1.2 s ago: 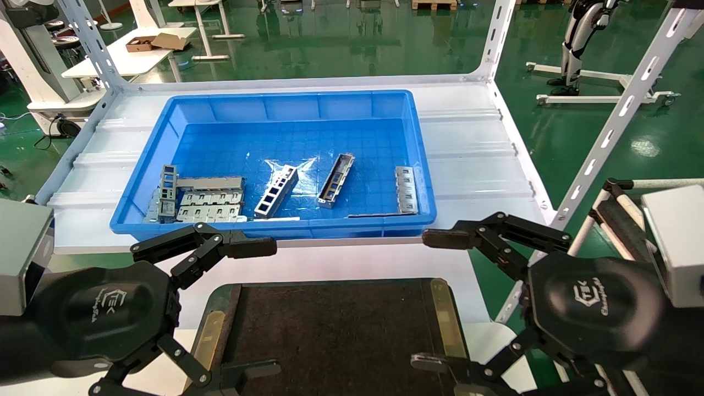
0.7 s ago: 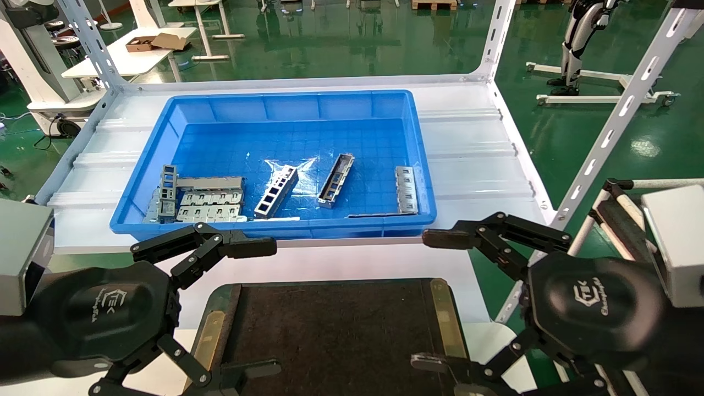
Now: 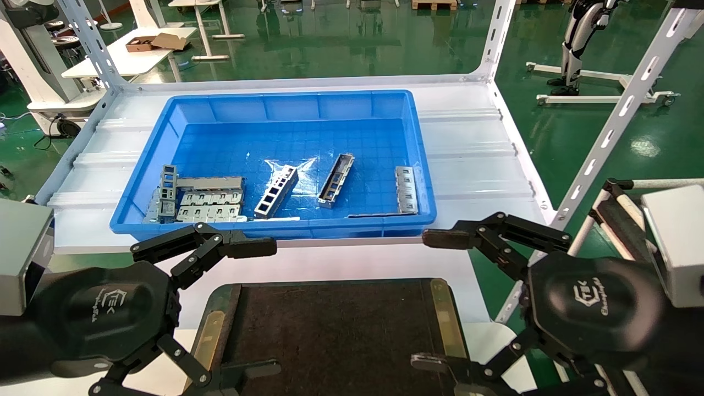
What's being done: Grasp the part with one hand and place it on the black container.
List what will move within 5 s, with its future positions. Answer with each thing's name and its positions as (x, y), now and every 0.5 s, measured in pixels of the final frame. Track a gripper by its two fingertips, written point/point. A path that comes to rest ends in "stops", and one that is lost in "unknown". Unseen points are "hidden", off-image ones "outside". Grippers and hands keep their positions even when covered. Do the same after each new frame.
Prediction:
slotted metal bracket: (336, 179) (336, 179) (336, 179) (336, 179) (336, 179) (336, 179) (336, 179) (336, 179) (336, 179) (346, 153) (357, 127)
robot's left gripper: (262, 358)/(261, 260) (263, 353)/(261, 256) (290, 314)/(281, 235) (324, 244)/(304, 192) (343, 188)/(317, 155) (354, 170)/(324, 147) (346, 174)/(316, 154) (344, 175)/(314, 158) (343, 178)/(321, 166) (340, 169)/(330, 164) (358, 129)/(350, 124)
robot's right gripper: (422, 362)/(422, 236) (422, 362)/(422, 236) (422, 361)/(422, 236) (422, 361)/(422, 236) (422, 361)/(422, 236) (422, 361)/(422, 236) (422, 361)/(422, 236) (419, 356)/(420, 239) (407, 334)/(409, 253) (399, 305)/(400, 276) (398, 293)/(398, 286)

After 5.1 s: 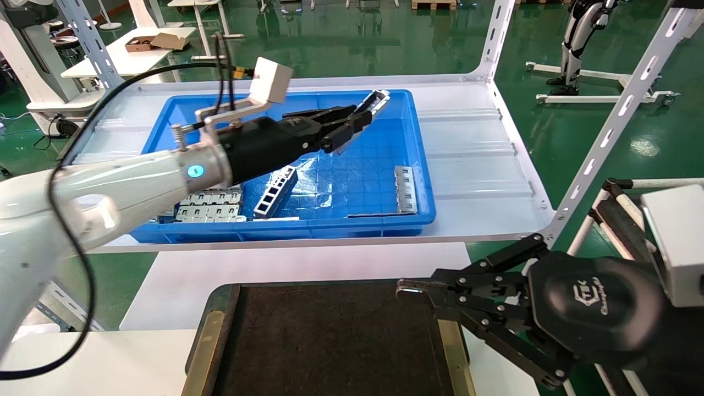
slotted metal bracket: (359, 122) (365, 192) (362, 284) (352, 332) (341, 324) (338, 320) (337, 320) (338, 326) (340, 329) stops
robot's left gripper: (362, 126)/(353, 121) (364, 167)/(358, 159) (356, 280)/(350, 271) (352, 330)/(345, 325) (341, 314)/(334, 314) (339, 307)/(332, 310) (338, 315)/(331, 317) (338, 321)/(331, 324) (340, 325)/(332, 328) (347, 327)/(332, 331) (349, 332)/(324, 331)
robot's right gripper: (398, 293)/(398, 287) (398, 293)/(398, 287) (398, 293)/(398, 287) (398, 293)/(398, 287) (398, 293)/(398, 287) (398, 293)/(398, 287) (398, 293)/(398, 287) (398, 293)/(398, 287) (398, 295)/(398, 285) (400, 312)/(401, 270) (411, 342)/(412, 248)

